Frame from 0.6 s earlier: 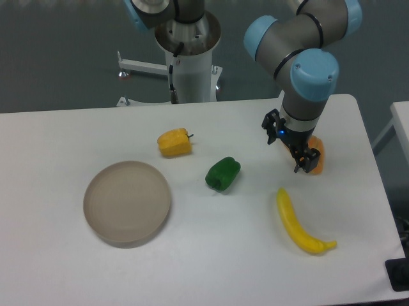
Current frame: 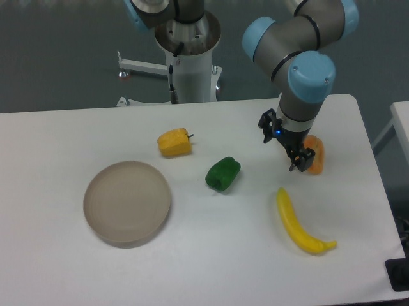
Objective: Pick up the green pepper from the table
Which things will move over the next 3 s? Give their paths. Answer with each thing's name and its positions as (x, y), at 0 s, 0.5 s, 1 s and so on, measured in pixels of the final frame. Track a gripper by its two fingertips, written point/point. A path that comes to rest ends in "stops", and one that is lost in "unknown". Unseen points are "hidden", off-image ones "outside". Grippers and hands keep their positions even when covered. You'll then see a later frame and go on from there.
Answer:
green pepper: (223, 173) (223, 173) (223, 173) (223, 173) (251, 168) (277, 162) (283, 161)
gripper: (296, 168)/(271, 142) (262, 174)/(237, 151) (246, 174)/(222, 152) (233, 183)/(214, 165) (259, 165)/(255, 162) (287, 163)/(282, 160) (291, 164)/(287, 160)

